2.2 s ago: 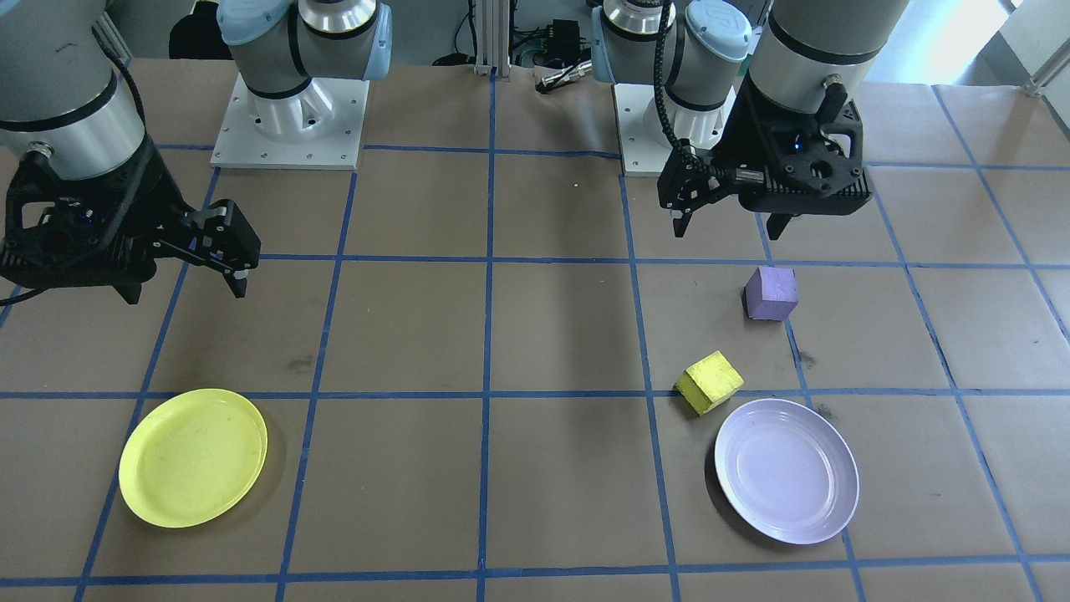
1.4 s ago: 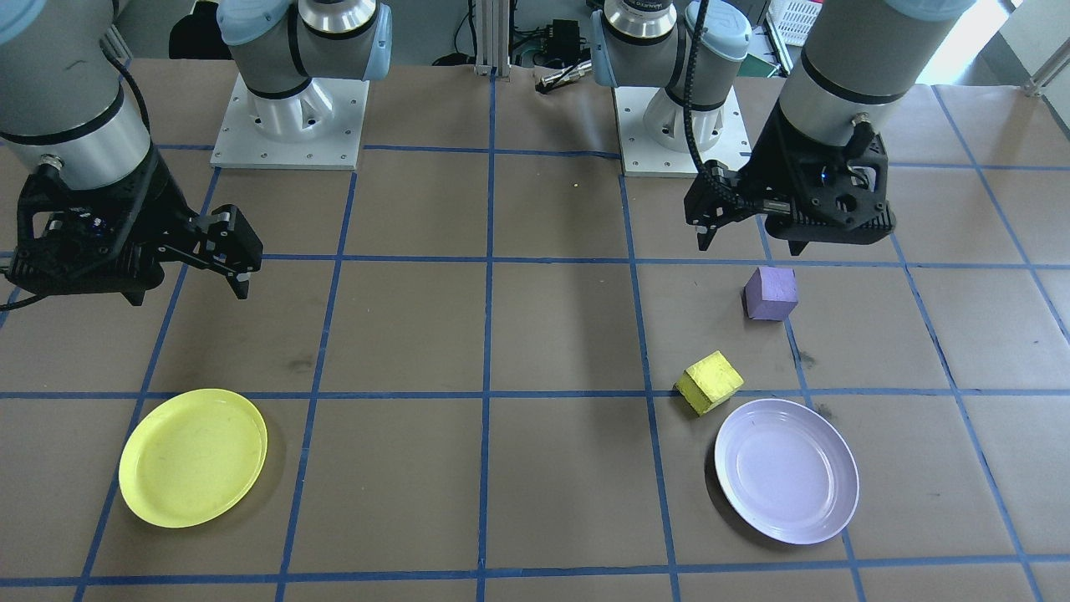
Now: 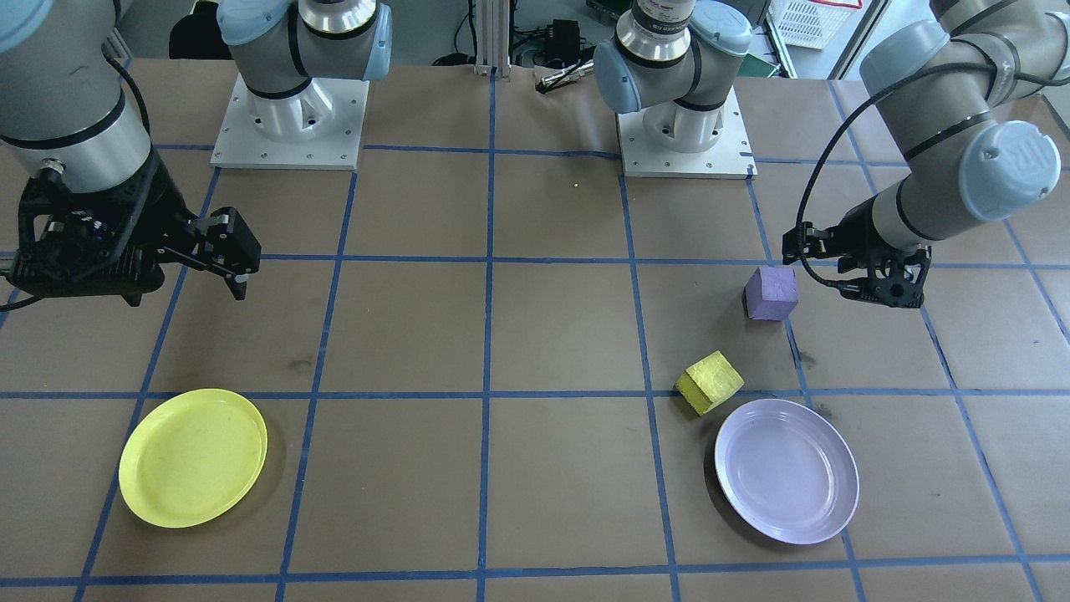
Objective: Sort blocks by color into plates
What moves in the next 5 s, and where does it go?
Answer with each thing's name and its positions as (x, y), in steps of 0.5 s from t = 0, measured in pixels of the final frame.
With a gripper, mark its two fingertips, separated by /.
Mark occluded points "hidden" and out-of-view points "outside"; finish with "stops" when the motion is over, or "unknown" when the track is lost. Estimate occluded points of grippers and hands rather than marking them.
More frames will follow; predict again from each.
purple block: (771, 293) (771, 293) (771, 293) (771, 293) (771, 294) (779, 311) (811, 372) (811, 424) (802, 438) (794, 442) (792, 443)
robot's left gripper: (845, 267)/(787, 258) (821, 274)/(766, 265) (800, 289)/(747, 280) (781, 285)/(766, 283) (772, 285)/(772, 285) (787, 287)/(787, 287) (817, 348)/(817, 348) (810, 407)/(805, 407) (834, 434)/(772, 429) (831, 431)/(767, 431) (790, 396)/(728, 412)

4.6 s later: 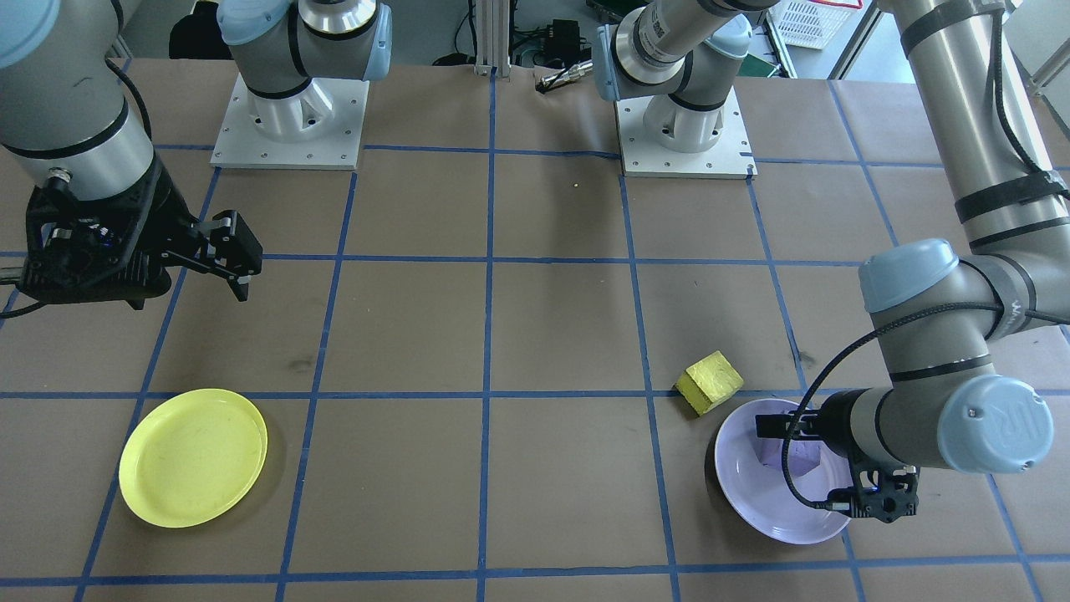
yellow block: (709, 381) (709, 381) (709, 381) (709, 381) (709, 381) (709, 381) (709, 384) (709, 387) (709, 391) (624, 359) (518, 319)
robot's left gripper: (829, 426)/(765, 428) (782, 387)/(720, 404) (748, 347)/(693, 366) (738, 363)/(686, 383) (737, 364)/(685, 382) (738, 365)/(685, 381) (734, 368)/(681, 383) (705, 389)/(700, 390) (705, 402)/(705, 402) (647, 376)/(647, 376) (521, 320)/(521, 320)
robot's right gripper: (242, 294)/(146, 301) (246, 285)/(152, 292) (249, 278)/(156, 285) (248, 262)/(155, 269) (250, 254)/(157, 262) stops

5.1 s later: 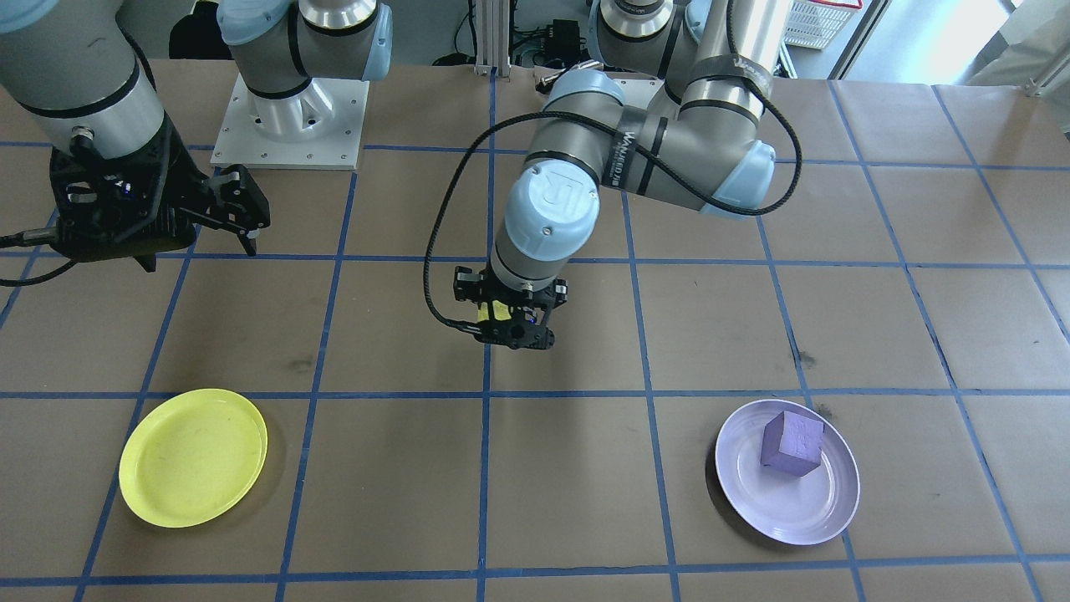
yellow block: (498, 311) (448, 308) (438, 311) (438, 311) (438, 311) (438, 311) (438, 311) (438, 312) (437, 315) (436, 317) (414, 342)
robot's left gripper: (501, 309)/(501, 309) (470, 307)/(433, 299) (468, 314)/(411, 302) (497, 324)/(436, 308) (648, 323)/(580, 313) (706, 248)/(627, 243) (713, 221)/(630, 216) (773, 190)/(685, 191) (796, 191)/(708, 195) (797, 179)/(708, 183) (797, 175)/(708, 180)
robot's right gripper: (250, 249)/(157, 264) (248, 251)/(155, 265) (248, 251)/(154, 265) (243, 257)/(149, 270) (260, 268)/(171, 272) (362, 268)/(287, 277) (437, 292)/(370, 292) (452, 307)/(390, 305) (463, 308)/(404, 307) (447, 311)/(434, 311) (443, 316)/(443, 316)

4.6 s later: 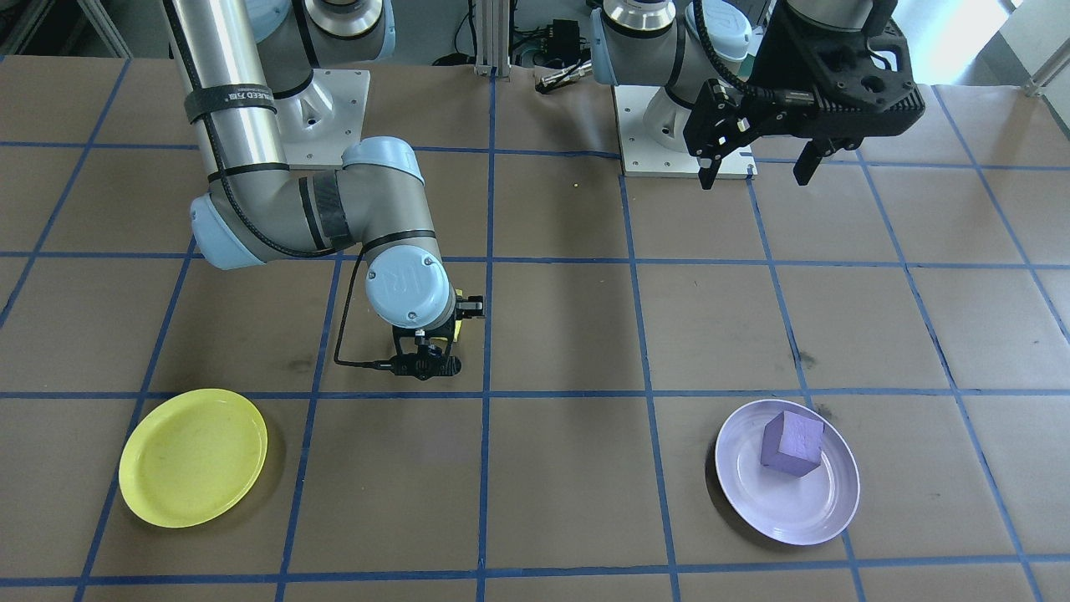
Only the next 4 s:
yellow block: (436, 318) (408, 347) (380, 377) (333, 403) (268, 424) (204, 446) (172, 461) (168, 469) (166, 475)
robot's right gripper: (443, 312)/(440, 312) (443, 319)/(443, 319) (414, 353)/(414, 353) (281, 415)/(281, 415) (173, 434)/(168, 435) (212, 429)/(138, 449) (188, 422)/(109, 441) (198, 356)/(110, 374) (264, 267)/(176, 275)

